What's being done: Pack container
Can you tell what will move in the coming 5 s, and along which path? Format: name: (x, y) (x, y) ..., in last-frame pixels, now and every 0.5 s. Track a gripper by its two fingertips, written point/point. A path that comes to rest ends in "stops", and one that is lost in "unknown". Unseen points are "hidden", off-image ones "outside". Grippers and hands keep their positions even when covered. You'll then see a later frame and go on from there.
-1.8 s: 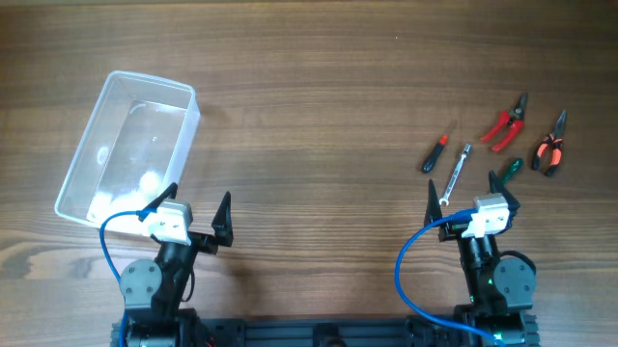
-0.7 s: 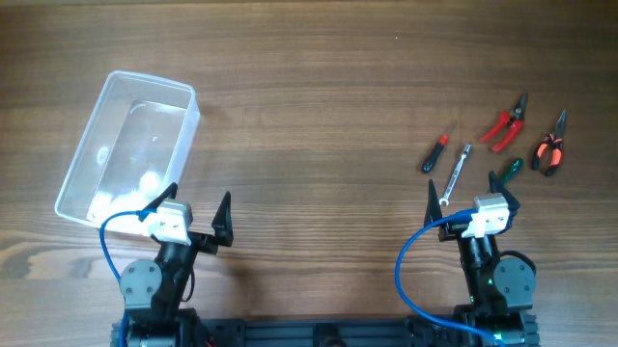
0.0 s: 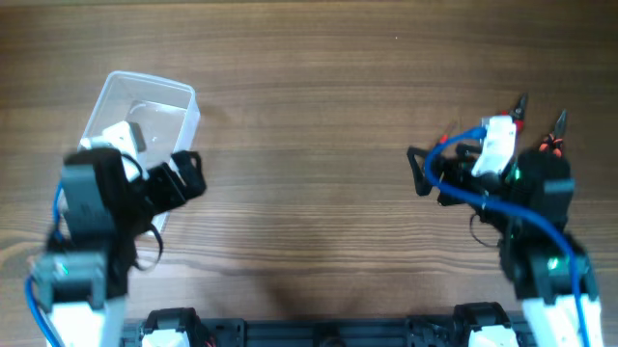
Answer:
clear plastic container: (129, 152) (129, 152) (129, 152) (137, 150) (144, 145) (148, 142) (165, 142) (217, 146) (270, 149) (312, 152) (312, 152)
left gripper: (135, 125)/(196, 154) (60, 157)/(97, 172) (101, 180)/(97, 224) (121, 191)/(102, 234) (119, 190)/(106, 217) (115, 187)/(105, 211) (124, 182)/(115, 204) (171, 162)/(160, 177) (217, 141)/(204, 150) (217, 109)/(223, 116) (138, 84)/(184, 94)
right gripper: (410, 148)/(462, 146) (399, 152)/(425, 159) (401, 147)/(426, 159) (402, 146)/(427, 160) (402, 147)/(427, 160) (402, 147)/(427, 160) (404, 148)/(430, 161) (418, 148)/(445, 163) (432, 149)/(461, 165) (441, 142)/(476, 166) (427, 126)/(474, 166)

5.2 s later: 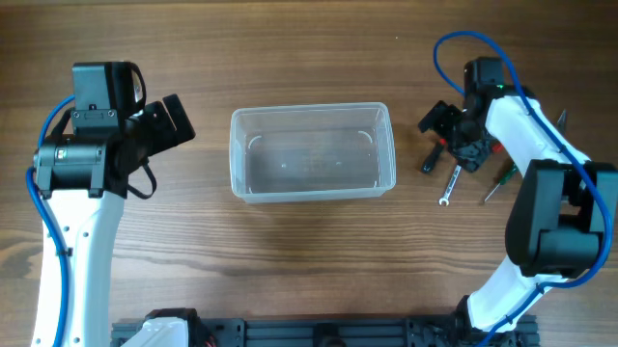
red and black screwdriver: (438, 148) (438, 148) (438, 148) (438, 148) (438, 148) (437, 147) (396, 127) (326, 134) (315, 166) stops
right gripper: (421, 126)/(467, 167) (419, 132)/(465, 169) (413, 140)/(451, 164) (418, 147)/(441, 160) (424, 150)/(437, 157) (425, 148)/(437, 155) (394, 130)/(403, 138) (340, 136)/(342, 147) (331, 133)/(338, 150) (401, 78)/(430, 106) (487, 73)/(534, 105)

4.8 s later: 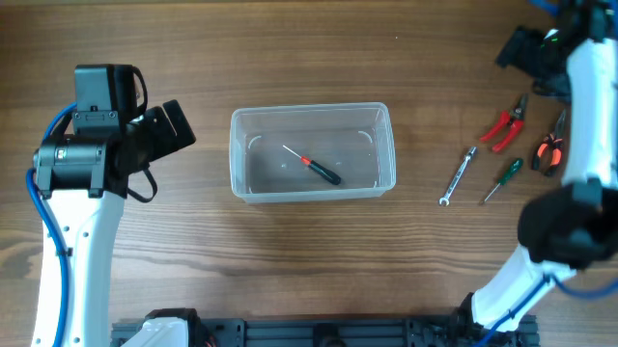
red and black screwdriver: (314, 166) (314, 166) (314, 166) (314, 166) (314, 166) (314, 166) (314, 166) (317, 161) (321, 157) stops
red-handled snips: (508, 124) (508, 124) (506, 121) (503, 118) (501, 115) (412, 123) (323, 132) (322, 147) (322, 162) stops
right gripper: (500, 61)/(546, 93) (467, 92)/(517, 122) (473, 97)/(514, 121) (479, 103)/(511, 120) (485, 109)/(508, 120) (407, 120)/(420, 133) (328, 132)/(331, 147) (387, 116)/(411, 137) (446, 101)/(491, 127) (437, 141)/(482, 173) (441, 158)/(469, 178)

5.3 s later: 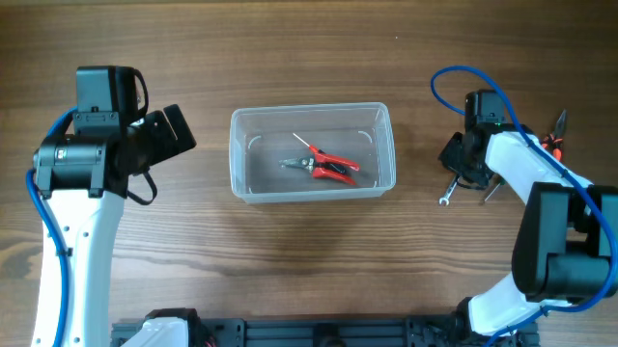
silver wrench: (458, 175) (450, 169) (383, 143) (321, 158) (316, 162) (316, 162) (316, 162) (316, 162) (316, 162) (316, 162) (300, 160)
green screwdriver: (503, 180) (503, 180) (503, 180) (503, 180) (503, 180) (503, 180) (503, 180) (505, 180) (498, 175) hidden (323, 163)
right gripper: (448, 162)/(464, 173) (445, 158)/(458, 165) (377, 137)/(389, 147) (329, 157)/(337, 166) (411, 69)/(415, 104) (502, 139)/(551, 192) (491, 155)/(538, 202) (502, 164)/(523, 185) (499, 163)/(511, 175) (382, 137)/(392, 148) (321, 150)/(324, 161)

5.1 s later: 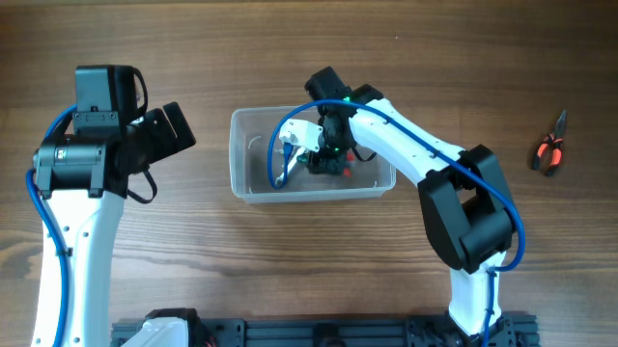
silver wrench: (295, 159) (281, 154) stops
green screwdriver: (323, 163) (312, 173) (312, 173) (312, 173) (312, 173) (312, 173) (312, 173) (312, 173) (312, 173) (312, 173) (308, 177)
orange and black pliers: (551, 146) (551, 146) (551, 146) (550, 145) (547, 143) (545, 142) (547, 137) (547, 137) hidden (320, 157) (320, 160)
right gripper: (315, 158)/(314, 170) (409, 83)/(415, 109) (512, 72)/(547, 112) (533, 105)/(583, 143) (529, 115)/(570, 145) (525, 125)/(557, 146) (528, 130)/(554, 144) (504, 102)/(521, 119) (440, 82)/(441, 103) (366, 136)/(366, 154) (334, 128)/(342, 146)

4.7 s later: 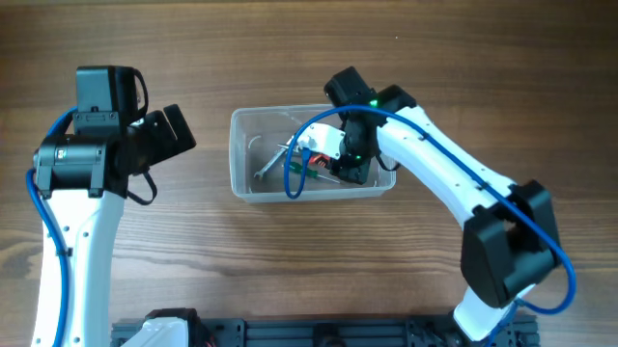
green screwdriver: (312, 173) (305, 181) (302, 186) stops
left gripper: (135, 95)/(180, 106) (130, 77)/(180, 84) (112, 44)/(172, 47) (97, 91)/(167, 87) (100, 166)/(170, 156) (110, 195)/(176, 186) (126, 214)/(183, 212) stops
right gripper: (336, 158)/(336, 174) (332, 109)/(346, 128) (431, 44)/(456, 56) (500, 38)/(545, 42) (476, 128)/(533, 130) (456, 179)/(515, 180) (450, 181)/(513, 177) (453, 169)/(521, 163) (437, 175)/(493, 173) stops

